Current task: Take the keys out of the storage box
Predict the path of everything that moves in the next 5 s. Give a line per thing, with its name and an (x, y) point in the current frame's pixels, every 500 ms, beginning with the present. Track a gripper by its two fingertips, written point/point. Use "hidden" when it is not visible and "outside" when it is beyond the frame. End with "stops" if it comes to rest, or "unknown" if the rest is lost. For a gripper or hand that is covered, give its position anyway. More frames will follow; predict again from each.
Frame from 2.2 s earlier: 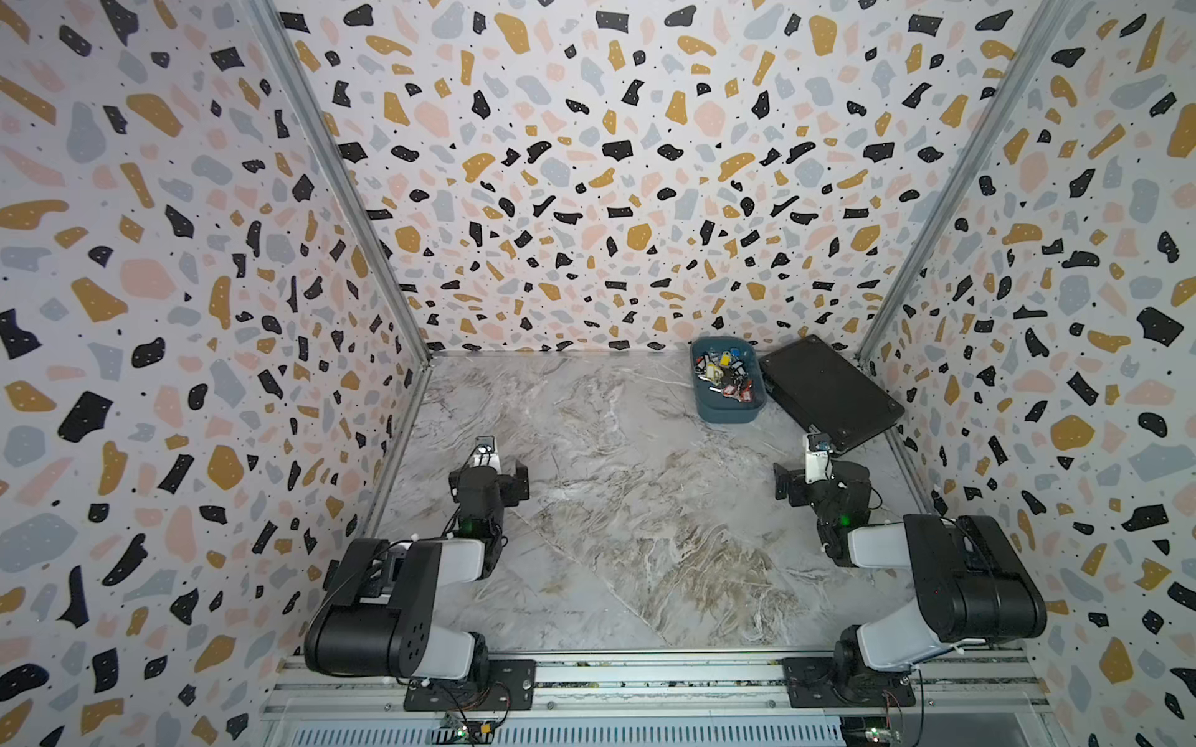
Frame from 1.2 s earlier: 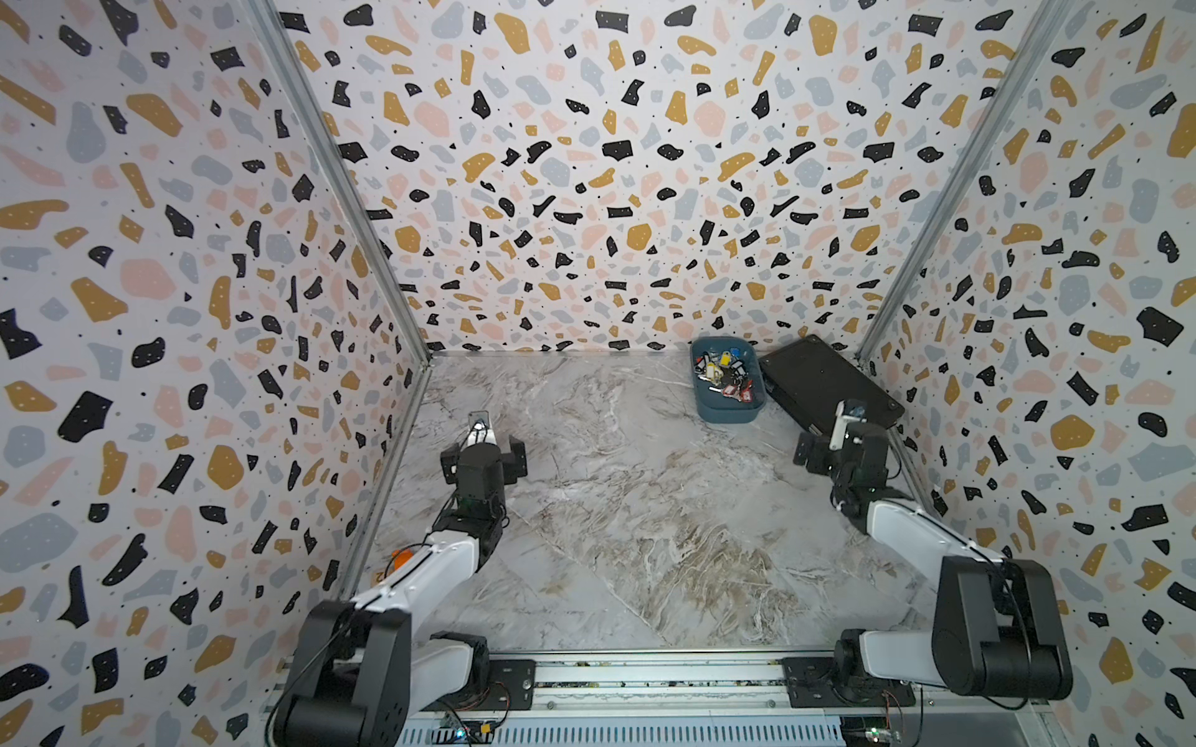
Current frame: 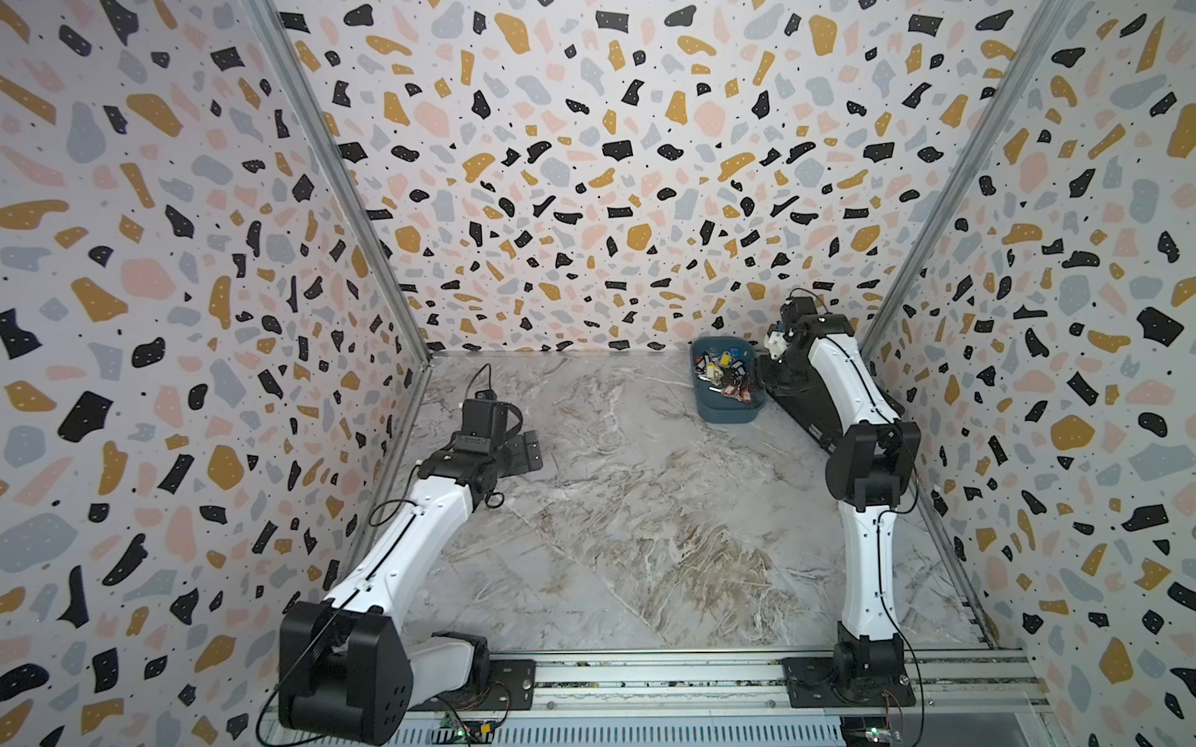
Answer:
teal storage box: (727, 379) (727, 379) (727, 379) (726, 382) (719, 405) (707, 452) (697, 492) (690, 523) stops
key with red tag: (733, 390) (733, 390) (733, 390) (731, 393) (724, 416) (711, 465) (701, 508) (693, 542) hidden hidden hidden
key with yellow tag: (712, 372) (712, 372) (712, 372) (711, 375) (705, 397) (691, 443) (680, 483) (671, 515) stops
key with pale yellow tag: (708, 375) (708, 375) (708, 375) (708, 379) (701, 403) (687, 450) (676, 491) (667, 525) stops
key with black tag: (738, 372) (738, 372) (738, 372) (737, 375) (732, 397) (721, 441) (713, 480) (706, 512) hidden hidden hidden
left gripper: (527, 437)/(534, 467) (540, 440)/(546, 471) (552, 442)/(555, 474) (554, 441)/(557, 472) (556, 441)/(559, 472) (562, 442)/(564, 474) (569, 443)/(571, 476) (574, 444)/(576, 478) stops
right gripper: (761, 362)/(768, 381) (756, 371)/(766, 381) (753, 378)/(764, 381) (754, 384)/(761, 384) (747, 409)/(755, 409) (738, 461)/(746, 461) (732, 509)/(740, 509) (723, 548)/(731, 548) (701, 551)/(717, 553) (684, 550)/(705, 555) (686, 540)/(705, 548)

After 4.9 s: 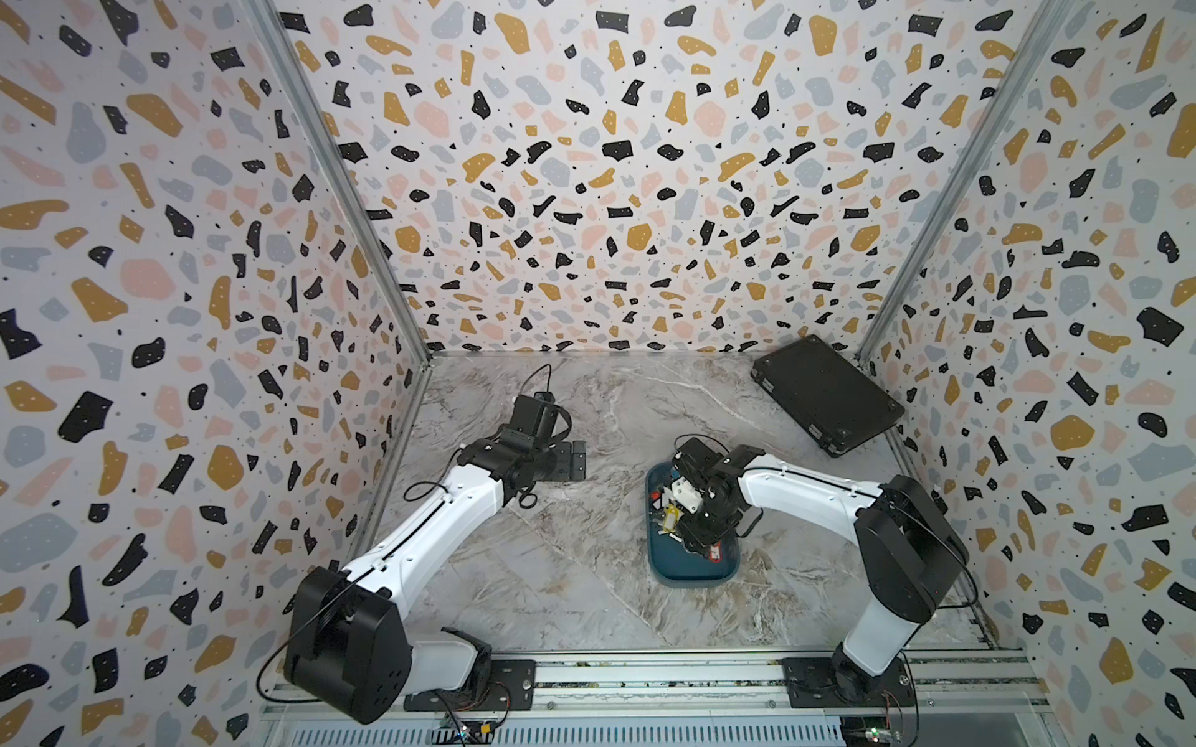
key with red tag: hidden hidden hidden hidden hidden (720, 487) hidden hidden (770, 491) stops
left gripper: (581, 444)/(583, 478) (581, 444)/(583, 478) (581, 446)/(583, 478) (581, 446)/(583, 478) (581, 446)/(583, 478) (582, 447)/(584, 479) (593, 452)/(592, 485) (633, 473)/(625, 500) (672, 494)/(659, 514) (692, 513)/(673, 519) (693, 520)/(673, 519)
right gripper: (686, 540)/(706, 547) (686, 543)/(701, 549) (690, 543)/(697, 547) (703, 518)/(709, 523) (715, 493)/(721, 498) (736, 480)/(743, 485) (764, 485)/(775, 491) (782, 491)/(790, 511) (800, 497)/(804, 530) stops

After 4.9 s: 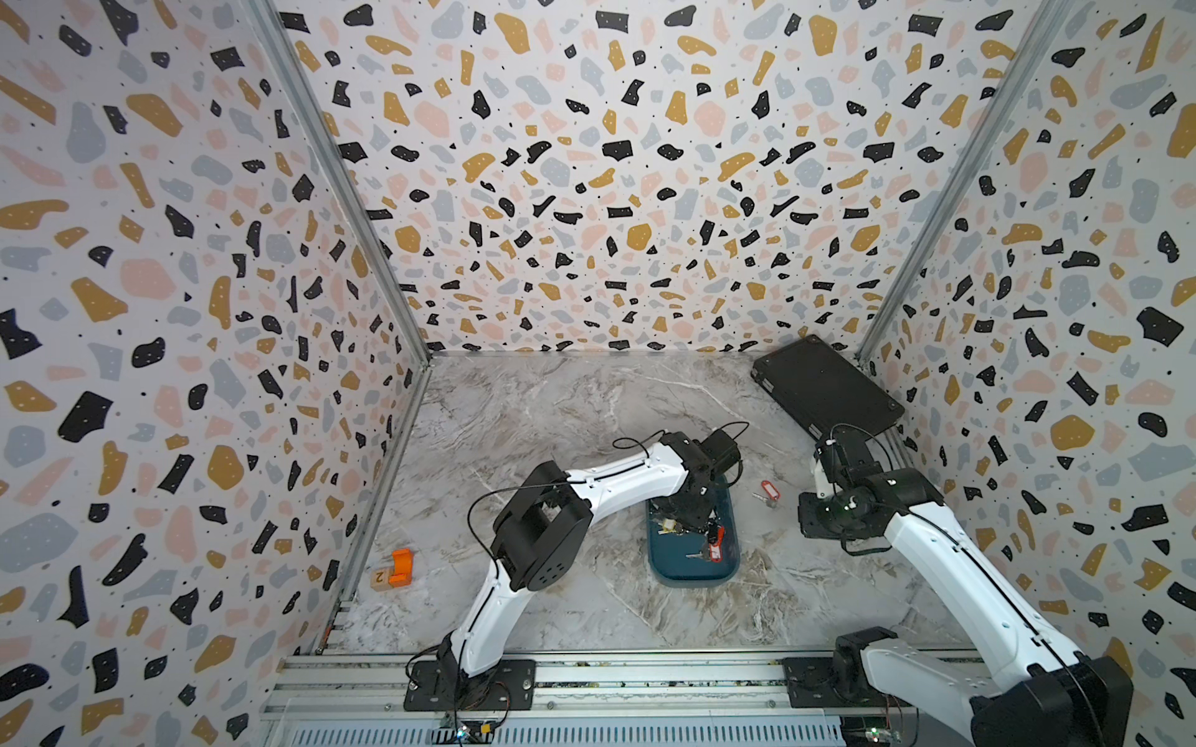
left gripper: (693, 519)/(673, 519) (691, 521)/(675, 519) (684, 521)/(676, 519) (682, 516)/(675, 514) (677, 505)/(669, 503) (584, 462)/(577, 464) (583, 475)/(568, 477) (633, 500)/(617, 510) (679, 525)/(662, 538) (688, 539)/(670, 537) (682, 537)/(669, 534)

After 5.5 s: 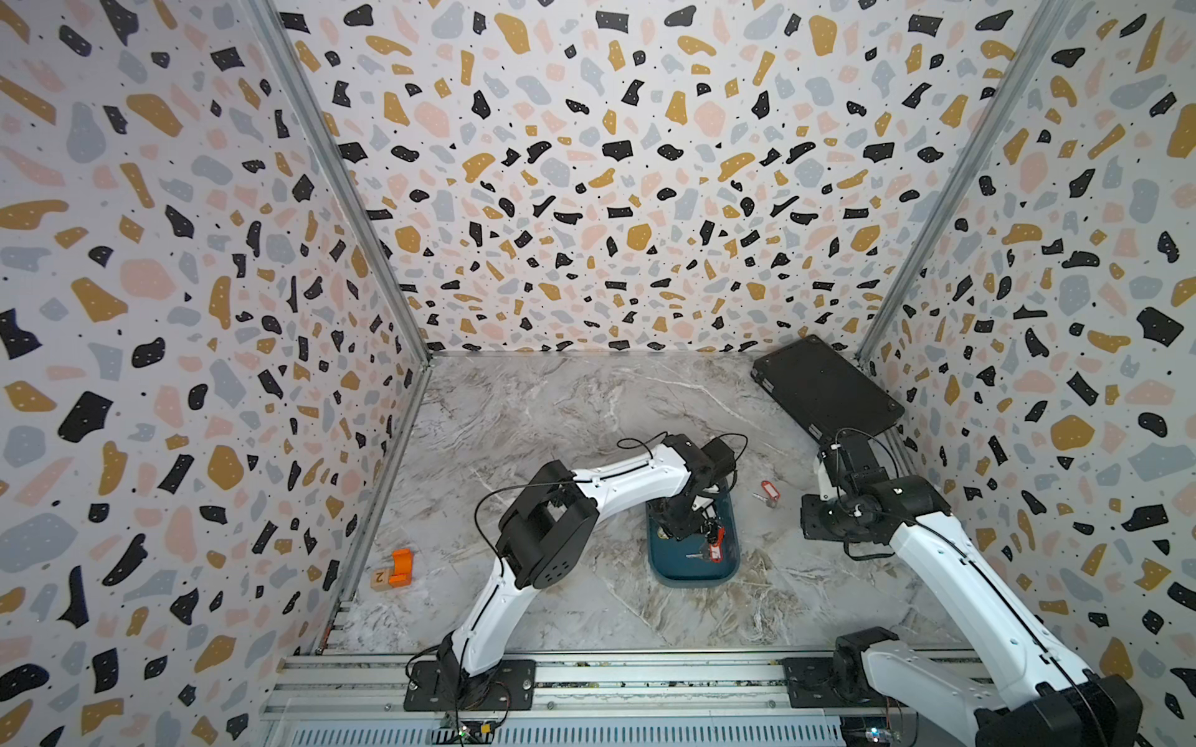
key with pale yellow tag: (663, 530) hidden hidden hidden (570, 474) stops
left gripper: (676, 534)/(667, 530) (677, 530)/(669, 527) (678, 526)/(671, 524) (637, 467)/(629, 468) (587, 465)/(577, 467) (589, 441)/(585, 467) stops
right gripper: (804, 499)/(807, 536) (804, 499)/(807, 536) (804, 499)/(807, 536) (803, 499)/(806, 536) (797, 500)/(799, 536) (790, 497)/(792, 534) (748, 495)/(753, 531) (698, 510)/(709, 536) (689, 518)/(708, 533) (688, 522)/(713, 528) (692, 520)/(713, 523)

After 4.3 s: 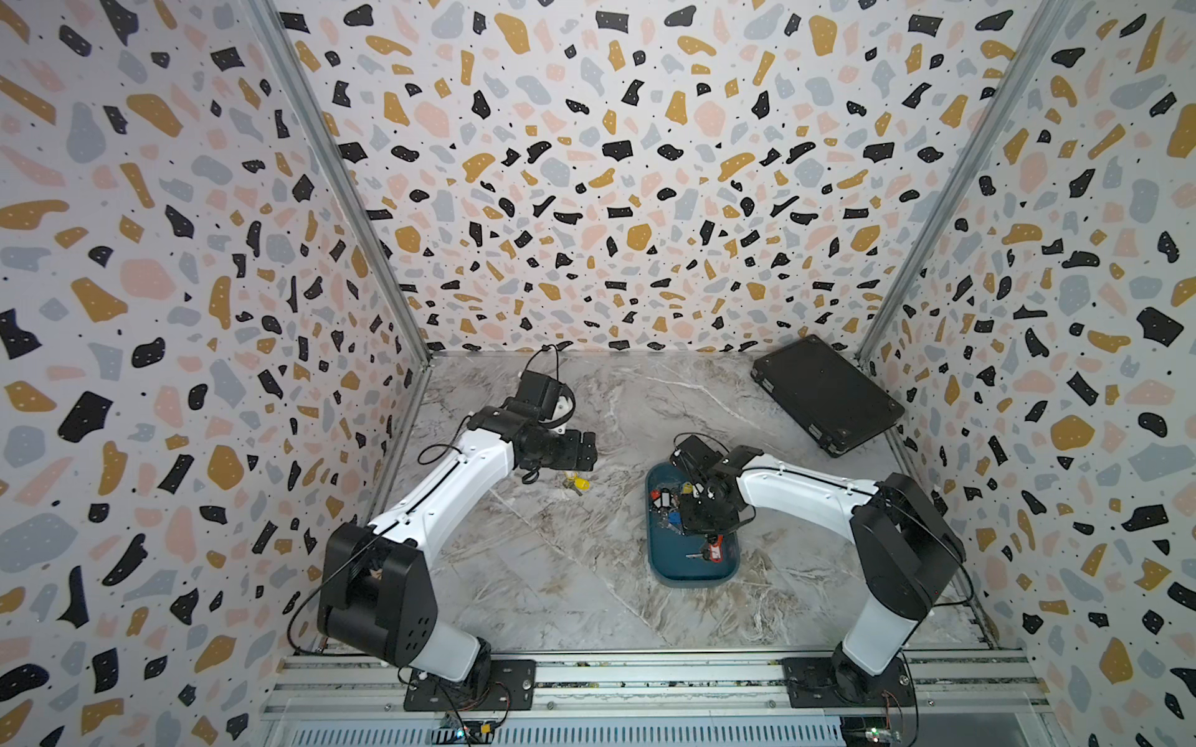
key with black tag: hidden hidden hidden hidden hidden (746, 484) (767, 512) (781, 530) stops
left gripper: (594, 435)/(591, 469) (594, 435)/(592, 469) (594, 435)/(592, 469) (594, 435)/(592, 469) (596, 435)/(594, 469) (596, 435)/(594, 469) (596, 435)/(594, 469) (620, 451)/(615, 480) (660, 477)/(649, 500) (688, 497)/(664, 505) (700, 504)/(671, 506)
right gripper: (688, 523)/(712, 530) (690, 521)/(714, 525) (695, 519)/(712, 521) (701, 515)/(708, 517) (699, 513)/(707, 516) (730, 490)/(737, 495) (766, 504)/(774, 509) (786, 517)/(793, 530) (803, 507)/(808, 535) stops

